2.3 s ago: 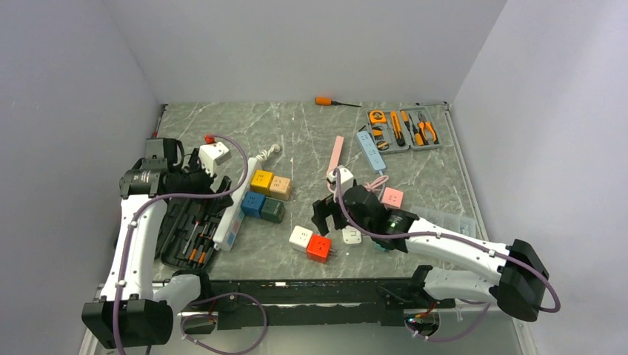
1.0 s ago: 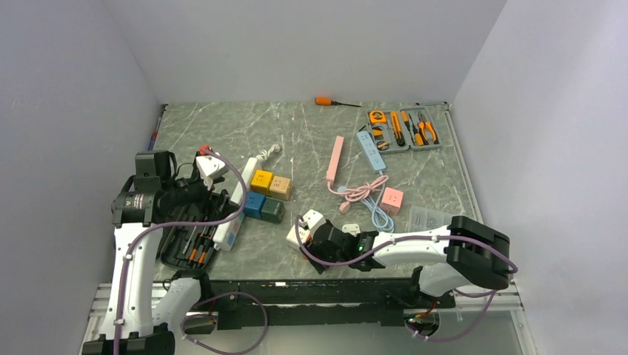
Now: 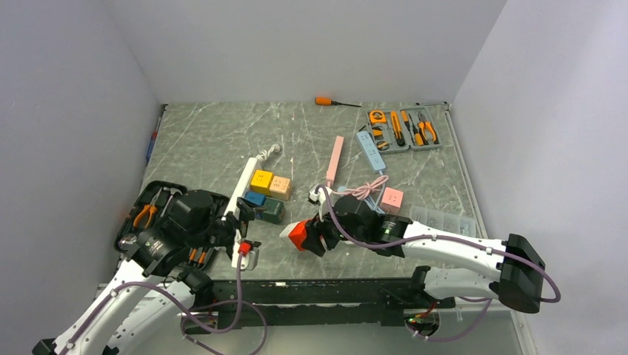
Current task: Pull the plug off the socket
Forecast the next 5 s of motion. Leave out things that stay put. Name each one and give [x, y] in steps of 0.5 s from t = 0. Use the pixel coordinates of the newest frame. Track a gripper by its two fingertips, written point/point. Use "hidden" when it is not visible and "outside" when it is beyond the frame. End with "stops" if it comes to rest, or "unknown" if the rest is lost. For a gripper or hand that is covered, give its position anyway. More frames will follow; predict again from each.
red cube socket: [301, 235] [307, 244] [312, 252] [312, 255] [312, 255] [305, 249] [297, 241] [289, 235] stops
white cube socket: [290, 232] [294, 236] [298, 240] [298, 240] [298, 240] [291, 233] [282, 224] [273, 216] [269, 219] [268, 216] [272, 214]
robot's left gripper: [268, 209]/[262, 242] [271, 209]/[265, 241] [270, 207]/[265, 239] [269, 210]/[263, 242] [267, 211]/[261, 243] [268, 213]/[260, 243] [269, 209]/[264, 232] [270, 213]/[265, 230] [274, 217]/[266, 231] [277, 213]/[269, 224] [281, 211]/[271, 221]
robot's right gripper: [302, 244]/[313, 230] [304, 247]/[316, 234] [315, 270]/[336, 251] [304, 262]/[323, 240] [307, 262]/[317, 248] [301, 248]/[312, 232] [286, 237]/[295, 220] [283, 245]/[289, 228] stops

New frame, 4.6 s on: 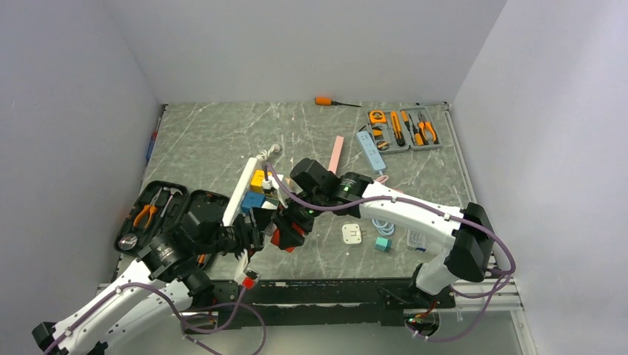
red cube socket: [286, 237] [290, 236] [295, 234] [298, 233] [311, 240] [333, 239] [351, 207] [365, 209] [372, 208] stops
white cube socket: [268, 216] [273, 214] [278, 213] [283, 213] [287, 212] hidden hidden hidden hidden hidden hidden
robot's left gripper: [278, 213]/[269, 224] [282, 210]/[271, 220] [287, 210]/[276, 220] [289, 209]/[279, 219] [268, 193]/[259, 205] [255, 193]/[245, 206] [287, 172]/[277, 189] [314, 189]/[306, 206] [325, 199]/[321, 217] [333, 199]/[332, 216] [354, 200]/[352, 218]
robot's right gripper: [280, 247]/[285, 231] [282, 244]/[288, 229] [288, 245]/[294, 229] [293, 246]/[300, 230] [312, 259]/[319, 243] [325, 249]/[337, 237] [348, 205]/[366, 205] [352, 211]/[369, 213] [364, 205]/[382, 209] [358, 195]/[385, 201] [374, 195]/[401, 203]

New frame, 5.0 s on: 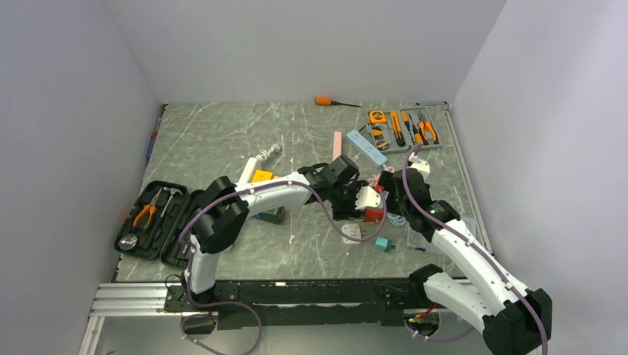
white cube socket: hidden hidden hidden hidden [325, 205] [325, 205] hidden hidden hidden [339, 208] [339, 208]
long white power strip: [237, 203] [237, 203] [237, 203] [237, 203] [237, 203] [237, 203] [237, 203] [239, 204] [244, 205] [249, 206] [252, 206]
yellow cube socket: [262, 181] [262, 181] [262, 181] [262, 181] [262, 181] [262, 181] [262, 181] [266, 183] [274, 187] [280, 190] [283, 193]
beige cube socket: hidden hidden hidden hidden [281, 187] [281, 187] [281, 187] [284, 190] [291, 197] [296, 202] [299, 205]
blue cube socket: hidden hidden hidden [253, 204] [253, 204] [253, 204] [253, 204] [256, 205] [261, 208] [265, 210] [268, 212]
dark green cube socket: [273, 211] [273, 211] [273, 211] [273, 211] [273, 211] [273, 211] [273, 211] [275, 213] [279, 219] [281, 223] [282, 225]
robot's left gripper: [354, 201]/[352, 218] [322, 191]/[324, 208] [318, 195]/[321, 211] [321, 193]/[327, 216] [277, 140]/[291, 164] [221, 179]/[240, 194] [223, 203]/[240, 219] [226, 208]/[242, 222] [235, 209]/[245, 220] [244, 212]/[250, 219] [244, 207]/[251, 217]
robot's right gripper: [374, 196]/[401, 204] [375, 195]/[402, 202] [375, 193]/[404, 200] [378, 187]/[407, 195] [367, 187]/[395, 193] [308, 195]/[320, 193] [313, 211]/[325, 208] [313, 200]/[339, 194] [326, 206]/[352, 201] [334, 213]/[360, 209] [334, 200]/[361, 200]

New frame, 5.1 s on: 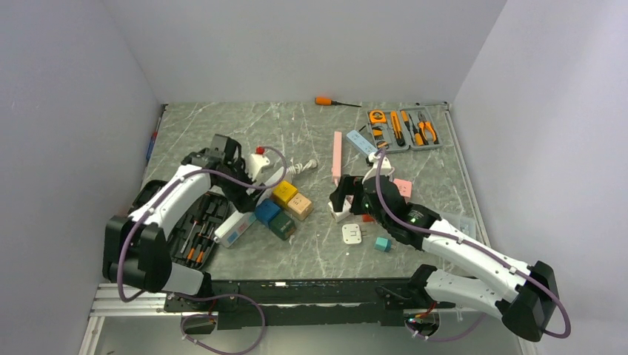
long white power strip: [252, 206] [253, 206] [253, 206] [255, 206] [258, 209] [263, 213] [263, 215] [263, 215] [260, 195] [259, 186] [259, 190]
yellow cube socket: [284, 193] [285, 193] [285, 193] [287, 195] [291, 197] [297, 205] [297, 208] [298, 210] [298, 192] [297, 184] [295, 187]
beige cube socket: [299, 206] [299, 206] [299, 206] [302, 208] [305, 210] [309, 221] [308, 224] [309, 228] [309, 210] [308, 202] hidden
blue cube socket: [268, 212] [268, 212] [268, 212] [270, 213] [274, 215] [276, 221] [276, 223] [276, 225] [273, 208] stops
dark green cube socket: [283, 226] [283, 226] [283, 226] [283, 227] [288, 230] [288, 239] [287, 241] [285, 244] [283, 227] stops
robot's left gripper: [241, 191]/[254, 210] [223, 151]/[242, 174] [233, 197]/[247, 215] [248, 206]/[253, 213] [251, 207]/[258, 220] [256, 216]/[260, 225] [254, 218]/[258, 227] [247, 226]/[251, 233] [239, 206]/[244, 214] [241, 198]/[246, 205] [241, 201]/[246, 208]
robot's right gripper: [332, 195]/[359, 194] [331, 178]/[360, 175] [334, 177]/[364, 172] [332, 175]/[362, 168] [316, 174]/[346, 167] [326, 197]/[355, 190] [325, 198]/[352, 192] [325, 195]/[352, 191] [328, 194]/[352, 191] [311, 197]/[333, 191] [281, 207]/[305, 195]

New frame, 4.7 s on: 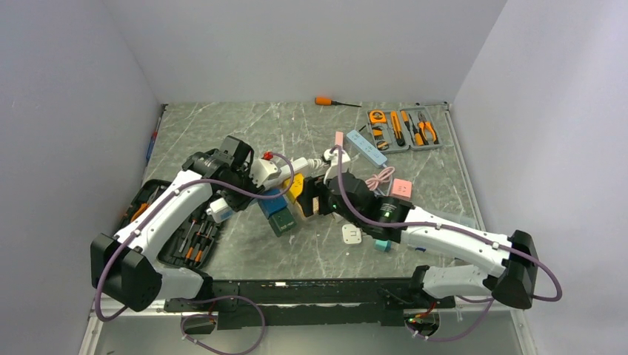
beige cube socket: [306, 205] hidden hidden hidden [316, 197] [316, 197] [315, 199] [314, 200] hidden hidden hidden
robot's right gripper: [298, 198]/[321, 189] [272, 209]/[297, 196] [263, 212]/[287, 197] [264, 213]/[288, 198] [267, 217]/[290, 200] [264, 213]/[289, 195] [263, 208]/[288, 190] [260, 208]/[284, 192] [267, 208]/[290, 190] [265, 212]/[289, 195] [260, 207]/[283, 193]

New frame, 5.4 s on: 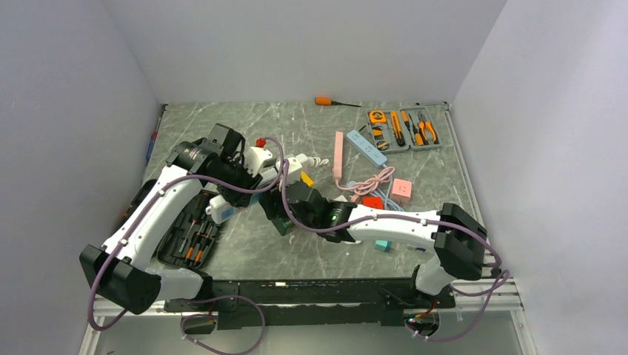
long white power strip: [257, 187] [253, 185] [256, 180] [257, 177] [257, 176] [257, 179] [258, 180] [256, 182] [256, 182] [256, 179] [250, 170]
yellow cube socket: [300, 182] [289, 183] [293, 177] [295, 172] [295, 172] [293, 176] [295, 178] [298, 182] [300, 185] [309, 201] [311, 217]
beige cube socket: hidden hidden [306, 192] [308, 188] [309, 187] [307, 192] [310, 195] [311, 197] [313, 199] [320, 216] [322, 231]
blue cube socket: [270, 203] hidden hidden hidden hidden [270, 236] stops
dark green cube socket: [284, 222] [291, 234] [288, 246] [285, 251] stops
robot's left gripper: [243, 198]/[249, 204] [239, 195]/[245, 202] [240, 190]/[245, 197] [242, 185]/[248, 191] [242, 186]/[248, 192] [241, 188]/[247, 195] [243, 191]/[248, 197] [242, 191]/[248, 197] [242, 190]/[247, 197] [236, 183]/[243, 189] [239, 180]/[245, 187]
robot's right gripper: [260, 200]/[278, 191] [267, 212]/[284, 203] [267, 227]/[283, 216] [260, 240]/[275, 228] [258, 240]/[281, 222] [291, 177]/[318, 164] [288, 185]/[312, 171] [282, 187]/[303, 174] [284, 183]/[299, 174] [295, 206]/[311, 196] [298, 219]/[314, 209]

